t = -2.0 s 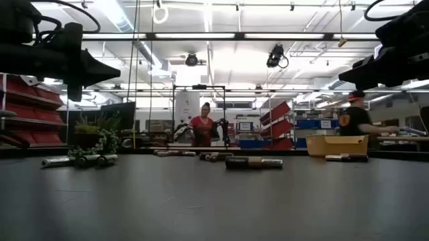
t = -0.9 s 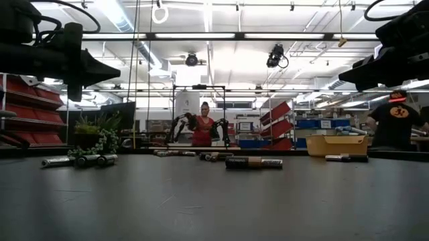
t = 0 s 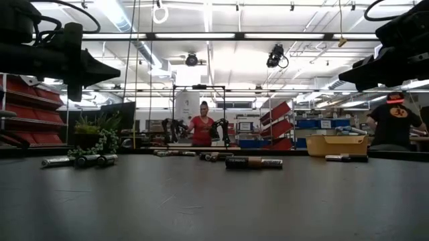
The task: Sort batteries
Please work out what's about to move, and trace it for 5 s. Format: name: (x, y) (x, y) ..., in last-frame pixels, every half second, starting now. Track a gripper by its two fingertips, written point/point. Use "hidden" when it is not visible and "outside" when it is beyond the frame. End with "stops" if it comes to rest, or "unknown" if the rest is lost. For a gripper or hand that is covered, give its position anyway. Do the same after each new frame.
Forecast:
left gripper: (120, 73)/(120, 73) (120, 73)/(120, 73) (120, 73)/(120, 73) (120, 72)/(120, 72) (120, 69)/(120, 69) (120, 67)/(120, 67) (120, 64)/(120, 64) (120, 63)/(120, 63) (119, 60)/(119, 60) (117, 58)/(117, 58) (115, 48)/(115, 48)
right gripper: (339, 77)/(339, 77) (339, 77)/(339, 77) (339, 77)/(339, 77) (339, 77)/(339, 77) (339, 77)/(339, 77) (339, 77)/(339, 77) (339, 77)/(339, 77) (339, 77)/(339, 77) (336, 53)/(336, 53) (341, 15)/(341, 15) (329, 35)/(324, 36)

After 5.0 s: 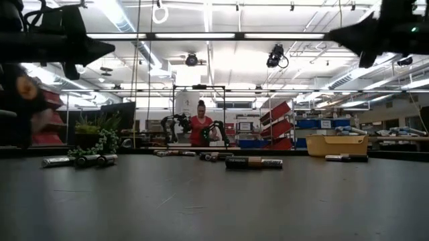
left gripper: (115, 48)/(115, 48) (113, 44)/(113, 44) (115, 50)/(115, 50) (122, 49)/(122, 49) (141, 72)/(141, 72) (156, 80)/(156, 80) (158, 83)/(158, 83) (158, 84)/(158, 84) (157, 86)/(157, 86) (159, 83)/(159, 83) (159, 82)/(159, 82)
right gripper: (329, 35)/(324, 36) (324, 33)/(324, 34) (326, 24)/(326, 24) (303, 40)/(303, 40) (270, 83)/(270, 83) (242, 114)/(242, 114) (221, 135)/(221, 135) (220, 123)/(219, 123) (253, 107)/(249, 111) (299, 108)/(293, 116) (358, 126)/(355, 129)

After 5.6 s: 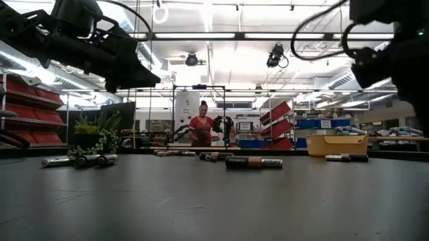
dark battery: hidden hidden hidden hidden (412, 155) (375, 124) (335, 114) (323, 130) hidden hidden hidden
right gripper: (428, 147)/(428, 145) outside outside outside (418, 159)/(412, 157) (377, 127)/(372, 125) (336, 116)/(331, 113) (325, 132)/(320, 130) (318, 114)/(312, 113) (339, 132)/(334, 130) (360, 154)/(356, 152)

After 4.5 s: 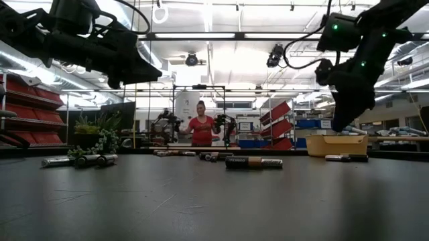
black battery: (355, 158) (354, 158) (352, 158) (344, 141) (329, 133) hidden hidden hidden hidden hidden hidden
silver and black battery: (339, 158) (338, 158) (333, 159) (344, 162) (356, 164) (356, 164) (355, 163) (355, 163) (360, 162) (381, 136) (401, 98)
right gripper: (339, 132)/(334, 130) (360, 154)/(356, 152) (361, 161)/(358, 160) (352, 146)/(349, 145) (334, 131)/(326, 130) (329, 127)/(323, 126) (331, 132)/(327, 130) (345, 164)/(339, 158) (352, 167)/(346, 164) (377, 140)/(373, 137) (395, 106)/(392, 104)

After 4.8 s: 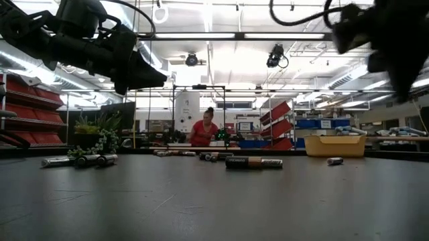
silver and black battery: (335, 161) (335, 161) (335, 161) (335, 161) (312, 161) (300, 160) (307, 159) (315, 158) (355, 137) hidden hidden
right gripper: (403, 102)/(400, 100) (384, 111)/(380, 109) (366, 119)/(360, 117) (346, 140)/(337, 137) (338, 161)/(328, 158) (330, 165)/(322, 163) (315, 163)/(311, 161) (309, 161)/(307, 159) (353, 139)/(350, 138) outside outside

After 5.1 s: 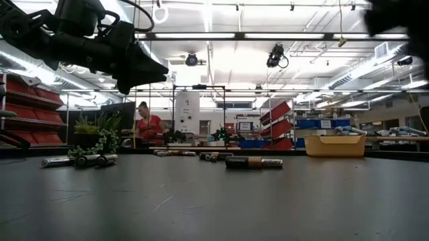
silver Energizer battery: (267, 164) (267, 164) (267, 164) (274, 161) (308, 145) hidden hidden hidden hidden hidden hidden
black and copper Duracell battery: (243, 163) (243, 163) (243, 163) (243, 163) (243, 163) (243, 163) (243, 163) (243, 163) (243, 163) (249, 159) (272, 143)
right gripper: outside (284, 139)/(280, 138) (272, 154)/(268, 150) (281, 166)/(277, 163) (316, 148)/(312, 145) outside outside outside (247, 144)/(243, 139) (254, 164)/(250, 161) (277, 147)/(273, 145)

